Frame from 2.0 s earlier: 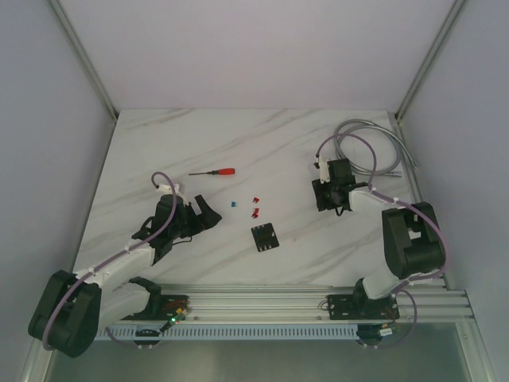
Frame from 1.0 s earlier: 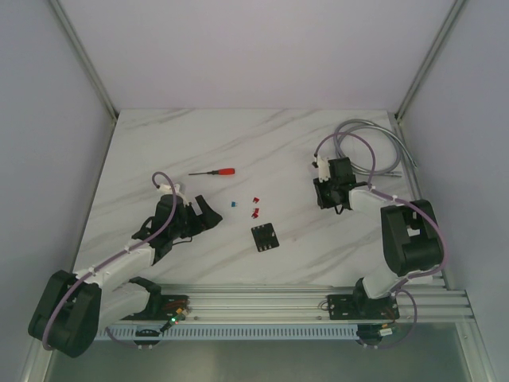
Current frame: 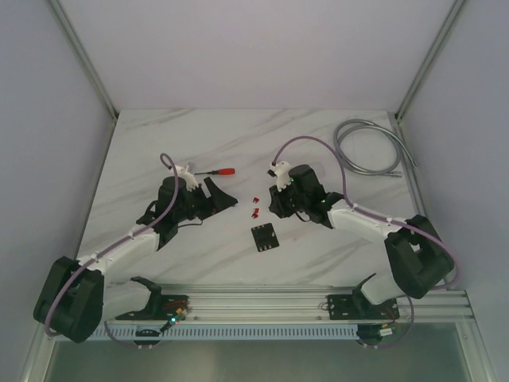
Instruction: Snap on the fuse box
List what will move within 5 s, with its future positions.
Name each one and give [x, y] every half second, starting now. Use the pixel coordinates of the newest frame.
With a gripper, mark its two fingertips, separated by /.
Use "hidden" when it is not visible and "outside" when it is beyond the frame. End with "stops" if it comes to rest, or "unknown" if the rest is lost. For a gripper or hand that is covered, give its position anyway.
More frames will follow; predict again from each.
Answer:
robot's left gripper: [223, 207]/[236, 200] [238, 205]/[245, 201] [244, 204]/[249, 201] [246, 203]/[248, 201] [244, 202]/[244, 201] [242, 196]/[242, 196] [239, 188]/[239, 188] [238, 185]/[238, 185] [237, 184]/[237, 184] [238, 184]/[238, 184] [235, 188]/[235, 186]
robot's right gripper: [270, 208]/[274, 206] [253, 209]/[256, 205] [247, 209]/[250, 205] [245, 208]/[248, 204] [242, 207]/[245, 203] [241, 198]/[245, 194] [242, 194]/[246, 192] [241, 188]/[243, 187] [241, 188]/[242, 187] [239, 189]/[239, 189] [239, 193]/[239, 193]

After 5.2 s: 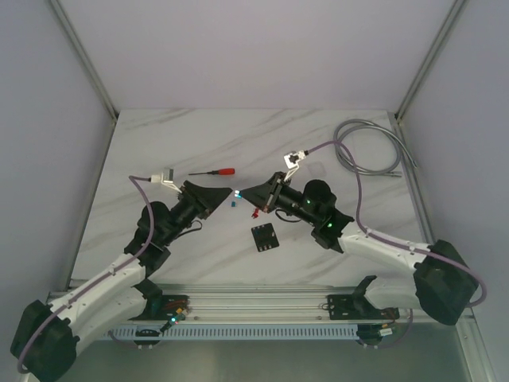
robot's left gripper: [227, 192]/[230, 188] [209, 208]/[224, 202] [203, 221]/[222, 213] [199, 225]/[219, 216] stops
robot's right gripper: [240, 192]/[240, 192] [256, 204]/[256, 204] [259, 225]/[260, 225] [259, 229]/[260, 229] stops

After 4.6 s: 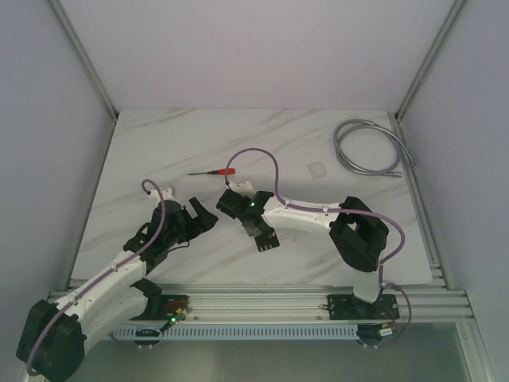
robot's left gripper: [196, 228]/[216, 217] [196, 227]/[216, 217] [196, 228]/[216, 217] [197, 229]/[217, 219] [201, 231]/[220, 221] [214, 235]/[231, 226] [225, 241]/[240, 235] [236, 242]/[246, 237] [243, 242]/[250, 238] [245, 242]/[252, 238] [249, 242]/[255, 239]

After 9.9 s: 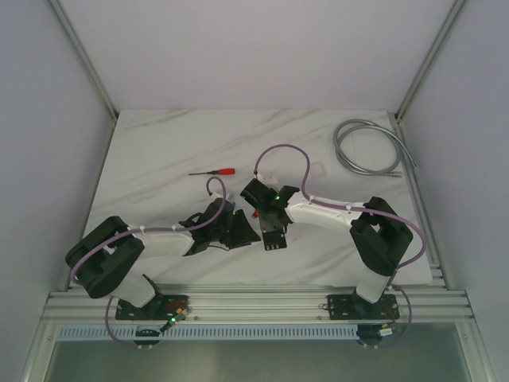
robot's left gripper: [251, 242]/[260, 238] [249, 242]/[259, 238] [248, 242]/[258, 238] [237, 235]/[250, 229] [225, 233]/[240, 226] [204, 224]/[222, 214] [188, 226]/[207, 212] stops
robot's right gripper: [270, 229]/[270, 229] [271, 229]/[271, 229] [271, 229]/[271, 229] [270, 229]/[270, 229] [263, 225]/[271, 223] [252, 211]/[266, 205] [234, 208]/[245, 197] [227, 206]/[233, 196] [229, 208]/[232, 201] [228, 209]/[231, 203] [240, 209]/[242, 208]

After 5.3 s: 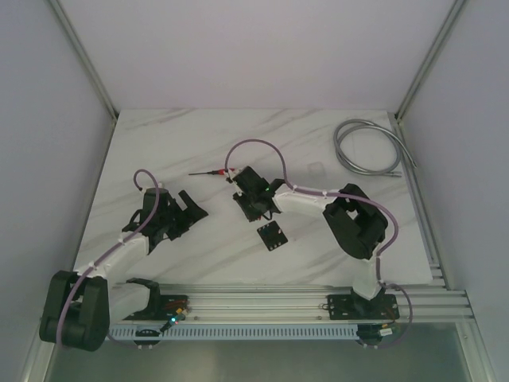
robot's left gripper: [188, 227]/[206, 214] [189, 228]/[206, 214] [189, 228]/[206, 214] [189, 228]/[206, 214] [189, 229]/[207, 214] [192, 229]/[208, 216] [213, 219]/[226, 215] [231, 216]/[238, 216] [239, 214]/[244, 214] [241, 213]/[244, 213] [243, 215]/[243, 215]
robot's right gripper: [248, 217]/[251, 214] [246, 224]/[253, 220] [247, 226]/[256, 221] [247, 223]/[254, 219] [248, 223]/[254, 220] [248, 223]/[253, 221] [244, 207]/[249, 206] [242, 206]/[247, 206] [241, 207]/[246, 207] stops

